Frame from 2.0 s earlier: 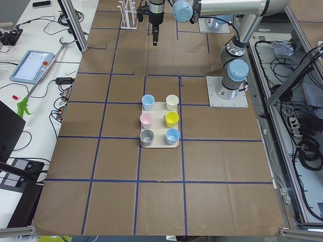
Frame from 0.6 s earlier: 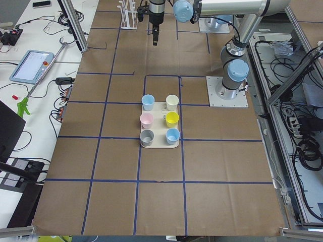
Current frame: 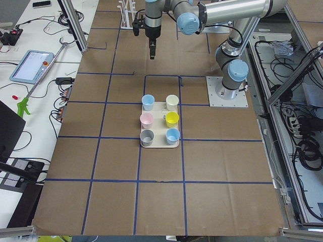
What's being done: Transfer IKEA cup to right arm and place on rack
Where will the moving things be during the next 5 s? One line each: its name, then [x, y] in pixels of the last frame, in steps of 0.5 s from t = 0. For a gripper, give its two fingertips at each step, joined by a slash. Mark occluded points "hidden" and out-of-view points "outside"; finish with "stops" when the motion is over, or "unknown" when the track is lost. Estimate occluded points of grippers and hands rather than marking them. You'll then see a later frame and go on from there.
light blue cup: [148, 102] [148, 102] [148, 102] [148, 102] [148, 102] [148, 102] [148, 101] [148, 99] [143, 84] [139, 66] [132, 41]
robot's left gripper: [152, 58]/[152, 47] [151, 76]/[151, 64] [145, 87]/[146, 75] [145, 97]/[145, 85] [150, 102]/[150, 90] [151, 102]/[151, 92] [150, 100]/[150, 96] [149, 95]/[149, 95] [146, 81]/[146, 81] [140, 54]/[140, 53] [135, 29]/[135, 28]
robot's right gripper: outside outside outside outside [152, 3]/outside [147, 7]/[150, 6] [145, 4]/[150, 8] [147, 0]/[152, 8] outside/[154, 7] stops

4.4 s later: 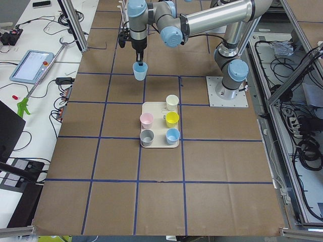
light blue cup: [140, 71] [134, 46] [128, 21] [132, 13] [141, 13] [147, 13] stops
robot's left gripper: [140, 60]/[140, 59] [137, 34]/[137, 34] [130, 13]/[130, 13] [138, 9]/[138, 9] [150, 11]/[150, 11] [154, 11]/[154, 11] stops
robot's right gripper: outside/[155, 7] outside/[156, 8] outside/[156, 9] outside/[157, 11] outside/[155, 12] [148, 1]/[155, 14] [148, 4]/[154, 16] [147, 4]/[154, 16] [146, 6]/[153, 18] [145, 8]/[152, 18] [145, 9]/[151, 18]

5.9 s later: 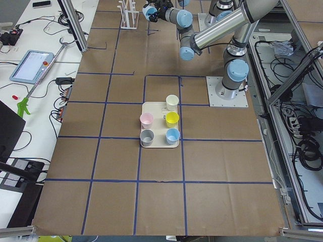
light blue cup: [150, 13] [140, 7] [129, 1] [124, 1] [119, 0] [115, 0] [115, 2] [117, 5] [119, 9] stops
robot's left gripper: [149, 14]/[159, 6] [144, 22]/[153, 12] [135, 41]/[139, 29] [143, 50]/[143, 39] [157, 45]/[155, 34] [159, 45]/[157, 35] [163, 52]/[162, 42] [172, 71]/[170, 59] [172, 85]/[172, 72] [173, 94]/[173, 83] [174, 101]/[175, 90]
robot's right gripper: [145, 9]/[150, 18] [135, 3]/[140, 12] outside outside outside outside [113, 1]/outside [115, 3]/outside [115, 2]/outside outside outside

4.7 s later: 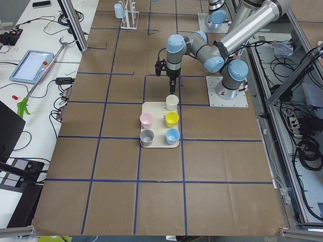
cream cup: [172, 102] [172, 102] [172, 102] [168, 101] [161, 98] [147, 78] [138, 49] [132, 24] [131, 17] [134, 19] [137, 16]
robot's left gripper: [174, 97]/[175, 86] [173, 103]/[174, 92] [173, 103]/[174, 93] [172, 100]/[172, 98] [162, 94]/[162, 94] [147, 70]/[147, 70] [138, 40]/[138, 40] [134, 18]/[134, 17] [135, 13]/[135, 13] [139, 16]/[139, 15] [143, 12]/[144, 12]
robot's right gripper: outside outside outside outside outside/[145, 3] outside/[147, 4] outside/[147, 2] outside/[147, 1] outside/[147, 2] outside/[146, 3] outside/[145, 6]

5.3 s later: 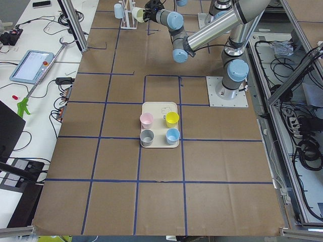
robot's left gripper: [144, 11]/[145, 11] [145, 11]/[145, 11] [145, 11]/[145, 11] [145, 11]/[145, 11] [145, 11]/[145, 11] [145, 11]/[145, 11] [145, 11]/[145, 11] [145, 10]/[145, 10] [144, 11]/[145, 10] [141, 15]/[149, 6] [137, 20]/[146, 9]
robot's right gripper: outside/[145, 8] outside/[146, 11] [141, 3]/[148, 15] [140, 4]/[147, 16] [137, 5]/[145, 17] [133, 6]/[141, 18] [133, 8]/[141, 20] stops

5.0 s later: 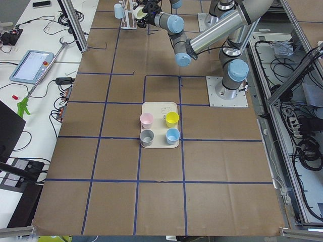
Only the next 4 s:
cream cup: [140, 13] [135, 8] hidden hidden hidden hidden hidden hidden hidden
robot's left gripper: [137, 19]/[146, 8] [131, 32]/[138, 19] [126, 50]/[128, 37] [140, 53]/[139, 42] [156, 44]/[155, 34] [159, 44]/[157, 34] [155, 45]/[153, 35] stops
robot's right gripper: [134, 11]/[139, 19] [129, 5]/[134, 13] outside/[126, 0] outside outside outside outside outside outside

